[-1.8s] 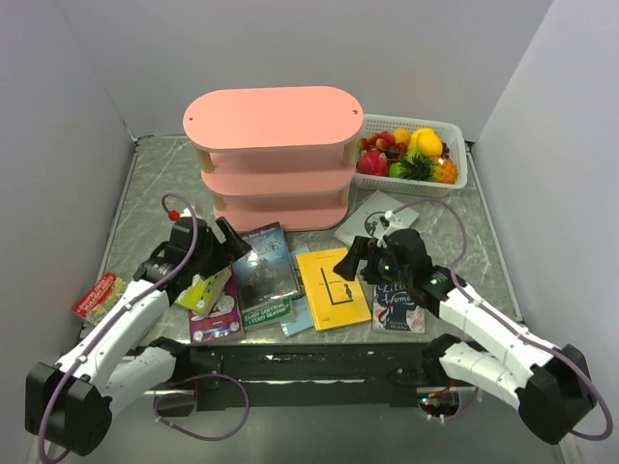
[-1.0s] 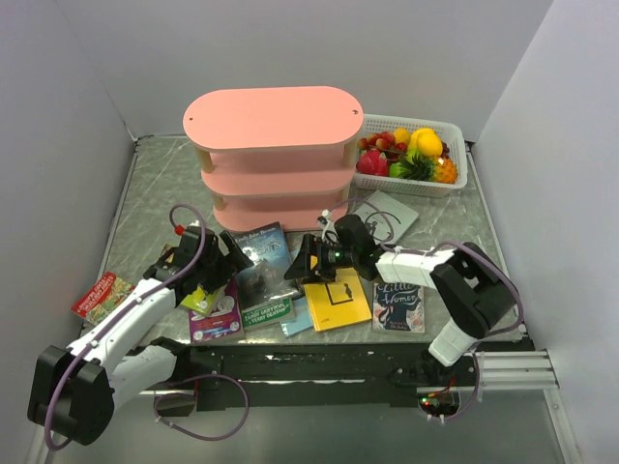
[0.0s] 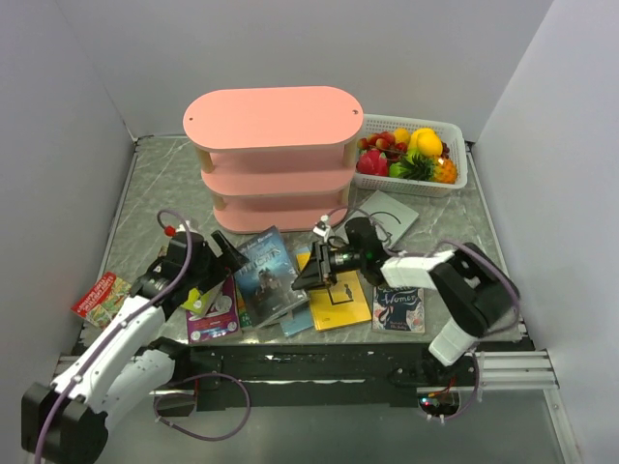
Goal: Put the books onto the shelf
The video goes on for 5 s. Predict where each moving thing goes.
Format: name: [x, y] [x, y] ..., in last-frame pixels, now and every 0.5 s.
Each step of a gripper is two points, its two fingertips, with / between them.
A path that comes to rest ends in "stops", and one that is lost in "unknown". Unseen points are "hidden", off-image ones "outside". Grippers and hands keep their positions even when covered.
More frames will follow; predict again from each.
dark blue glossy book: [268, 276] [275, 272] [271, 264] [260, 254] [251, 248] [250, 250] [260, 226] [272, 210] [277, 208] [280, 207] [283, 207]
robot's left gripper: [222, 277]/[246, 260] [238, 257]/[258, 248] [263, 258]/[266, 258] [257, 242]/[258, 241] [235, 251]/[237, 247] [237, 245]/[239, 240] [243, 218]/[245, 214] [255, 203]/[257, 196] [258, 212]/[263, 194] [262, 221]/[271, 202] [265, 248]/[279, 226]
robot's right gripper: [292, 286]/[294, 288] [306, 284]/[306, 285] [311, 289]/[311, 290] [318, 264]/[315, 267] [327, 257]/[338, 256] [329, 262]/[340, 262] [329, 265]/[341, 265] [326, 263]/[338, 263] [320, 256]/[333, 257] [317, 250]/[330, 252] [318, 250]/[332, 252]

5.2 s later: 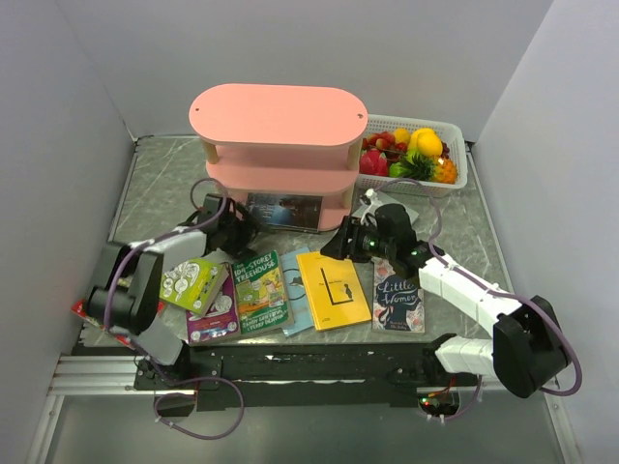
yellow book: [333, 288] [333, 288] [332, 288] [330, 287] [327, 286] [316, 289] [309, 291] [308, 290] [307, 294] [306, 304] [283, 273]
robot's left gripper: [255, 251]/[270, 230] [221, 235]/[239, 214] [265, 273]/[284, 262] [291, 286]/[314, 274] [297, 282]/[319, 270] [286, 285]/[312, 273] [277, 291]/[303, 280] [283, 290]/[300, 284] [284, 298]/[296, 296] [303, 319]/[304, 319] [292, 296]/[294, 296]
robot's right gripper: [321, 251]/[335, 253] [335, 253]/[345, 254] [331, 281]/[352, 284] [340, 288]/[358, 292] [339, 292]/[353, 294] [334, 295]/[343, 296] [326, 299]/[332, 300] [326, 299]/[331, 301] [325, 299]/[330, 301] [322, 315]/[327, 317] [323, 294]/[337, 294]

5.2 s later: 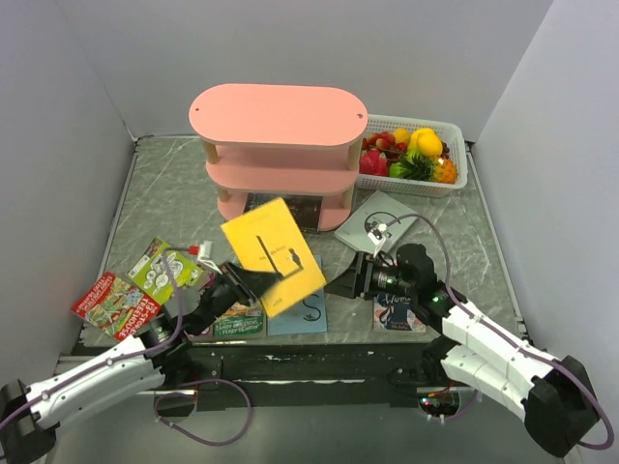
yellow book: [273, 257] [254, 241] [251, 231] [255, 228] [260, 228] [285, 230] [289, 243] [288, 236] [288, 217] [290, 216] [293, 218]
robot's left gripper: [278, 272]/[280, 272] [262, 252]/[263, 250] [264, 243]/[265, 242] [264, 243]/[265, 241] [258, 250]/[265, 244] [215, 273]/[234, 252] [200, 271]/[217, 249] [200, 271]/[216, 249] [208, 270]/[227, 249] [213, 269]/[233, 249] [220, 269]/[240, 249]
robot's right gripper: [324, 288]/[335, 289] [313, 268]/[317, 274] [287, 260]/[291, 267] [278, 258]/[279, 262] [285, 254]/[285, 254] [316, 247]/[317, 247] [317, 263]/[319, 264] [309, 241]/[310, 243] [309, 229]/[310, 230] [312, 220]/[315, 226] [317, 225]/[326, 235]

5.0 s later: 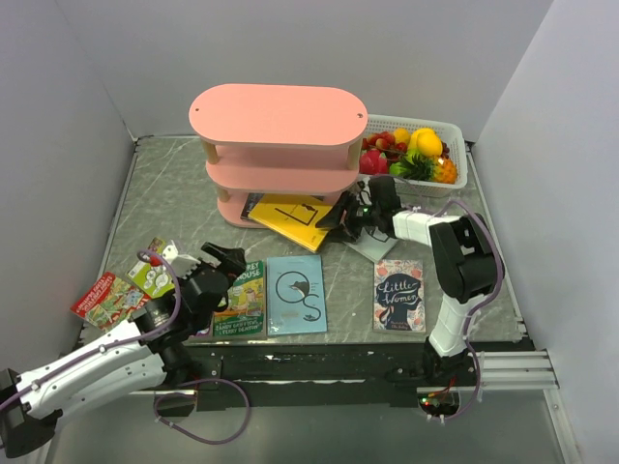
robot's left gripper: [220, 269]/[240, 249] [225, 271]/[246, 251] [224, 273]/[245, 253] [221, 268]/[243, 250] [230, 245]/[245, 228] [242, 206]/[242, 206] stops
robot's right gripper: [317, 225]/[326, 235] [327, 231]/[336, 237] [325, 227]/[327, 228] [327, 233]/[330, 234] [339, 230]/[339, 230] [333, 237]/[333, 237] [329, 240]/[329, 240] [327, 247]/[327, 247] [323, 244]/[323, 244] [320, 238]/[320, 238] [317, 233]/[317, 233]

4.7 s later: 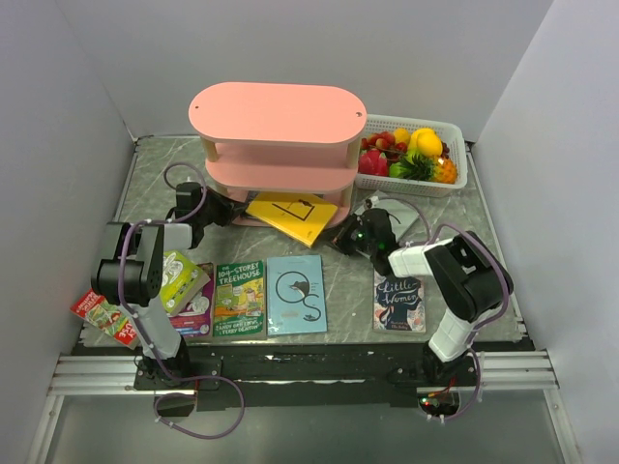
yellow book: [292, 214] [287, 210] [283, 206] stops
robot's left gripper: [247, 205]/[247, 205] [243, 203]/[243, 203] [240, 207]/[240, 207] [240, 207]/[240, 207] [240, 207]/[240, 207] [241, 204]/[241, 204] [241, 206]/[241, 206] [234, 208]/[234, 208] [237, 208]/[237, 208] [241, 206]/[241, 206] [233, 204]/[233, 204]
robot's right gripper: [318, 237]/[318, 237] [315, 229]/[315, 229] [317, 221]/[317, 221] stops

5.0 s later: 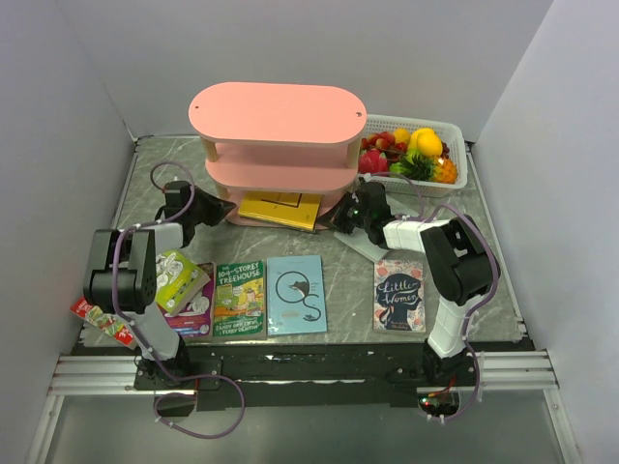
robot's left gripper: [234, 204]/[234, 204] [240, 207]/[240, 207] [241, 204]/[241, 204] [241, 203]/[241, 203] [216, 196]/[216, 195] [247, 245]/[259, 235] [256, 289]/[260, 287] [265, 290]/[269, 286] [264, 288]/[271, 283] [269, 281]/[273, 278] [270, 282]/[278, 276]
robot's right gripper: [318, 220]/[318, 220] [318, 218]/[318, 218] [318, 218]/[318, 218] [318, 218]/[318, 218] [338, 217]/[338, 217] [309, 271]/[330, 276] [300, 287]/[321, 291] [301, 287]/[322, 292] [301, 287]/[321, 291] [298, 292]/[313, 294] [309, 310]/[310, 310]

